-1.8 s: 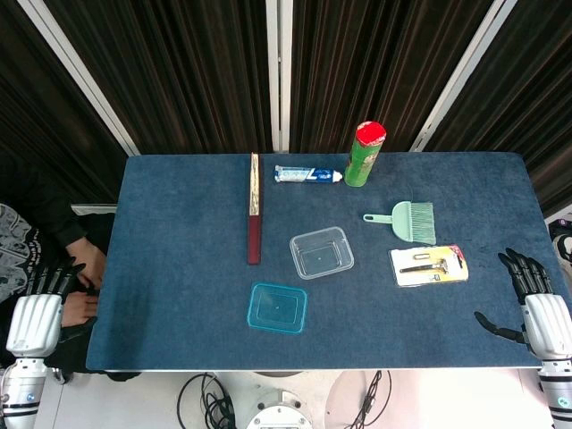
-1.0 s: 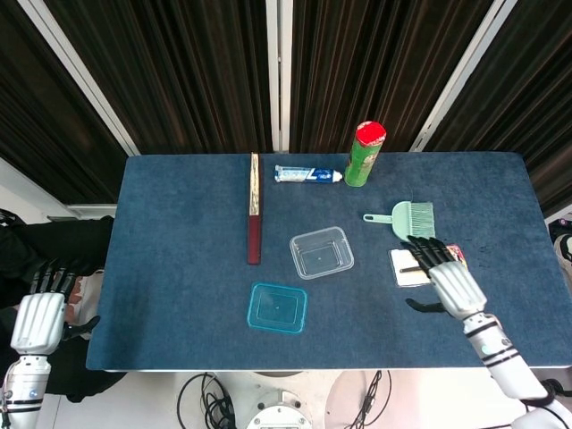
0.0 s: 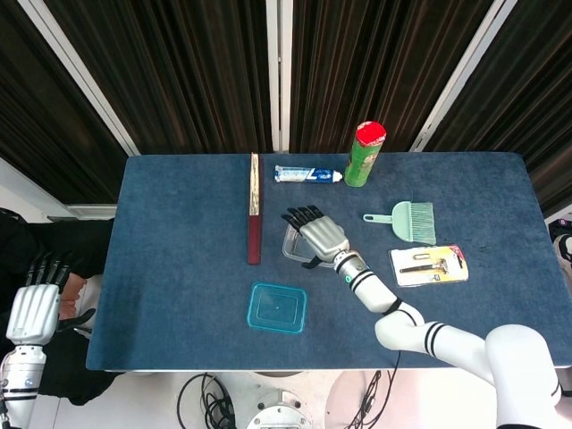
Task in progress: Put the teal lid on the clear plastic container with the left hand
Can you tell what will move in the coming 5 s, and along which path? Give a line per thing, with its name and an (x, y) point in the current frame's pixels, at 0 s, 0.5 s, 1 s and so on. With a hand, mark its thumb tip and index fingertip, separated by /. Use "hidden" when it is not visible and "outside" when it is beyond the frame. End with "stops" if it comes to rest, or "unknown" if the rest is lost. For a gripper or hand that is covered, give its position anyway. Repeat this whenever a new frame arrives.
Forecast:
teal lid: (277, 308) (277, 308) (277, 308) (277, 308) (277, 308) (277, 308) (277, 308) (278, 306) (280, 302) (283, 273) (301, 252)
left robot hand: (95, 309)/(71, 265) (140, 313)/(143, 266) (185, 317)/(211, 267) (221, 326)/(253, 273) (244, 335)/(275, 283) (258, 334)/(289, 282) (261, 336)/(290, 283) (263, 333)/(291, 282) (265, 326)/(292, 277) (262, 294)/(296, 247) (279, 269)/(316, 227)
right robot hand: (302, 265)/(282, 215) (357, 260)/(349, 203) (414, 261)/(419, 198) (466, 280)/(485, 217) (465, 284)/(485, 222) (469, 287)/(491, 225) (472, 289)/(493, 227) (470, 290)/(492, 228) (467, 290)/(489, 229) (470, 290)/(493, 228) (473, 291)/(499, 229)

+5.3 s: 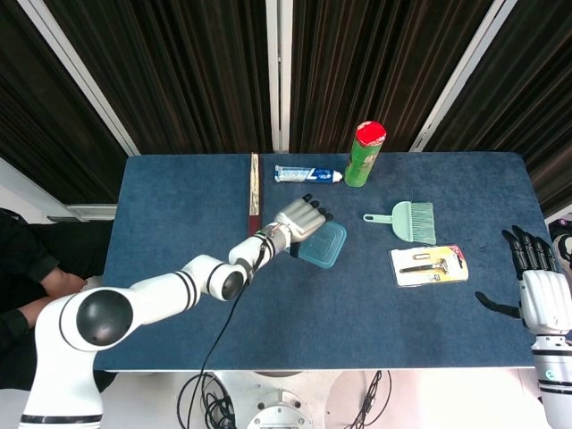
left robot hand: (294, 256)/(333, 217) (297, 254)/(335, 215) (296, 255)/(333, 217) (297, 253)/(334, 216) (296, 256)/(332, 218) (296, 258)/(334, 218) (288, 266)/(324, 225) (273, 279)/(306, 240) (272, 280)/(304, 242) (286, 275)/(318, 236) (303, 272)/(336, 234)

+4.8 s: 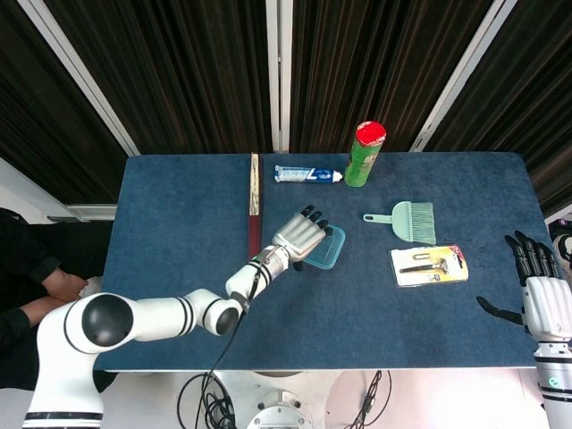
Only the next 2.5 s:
left robot hand: (299, 270)/(333, 231) (307, 274)/(341, 237) (306, 275)/(339, 237) (304, 278)/(339, 240) (298, 298)/(336, 263) (298, 289)/(331, 250)

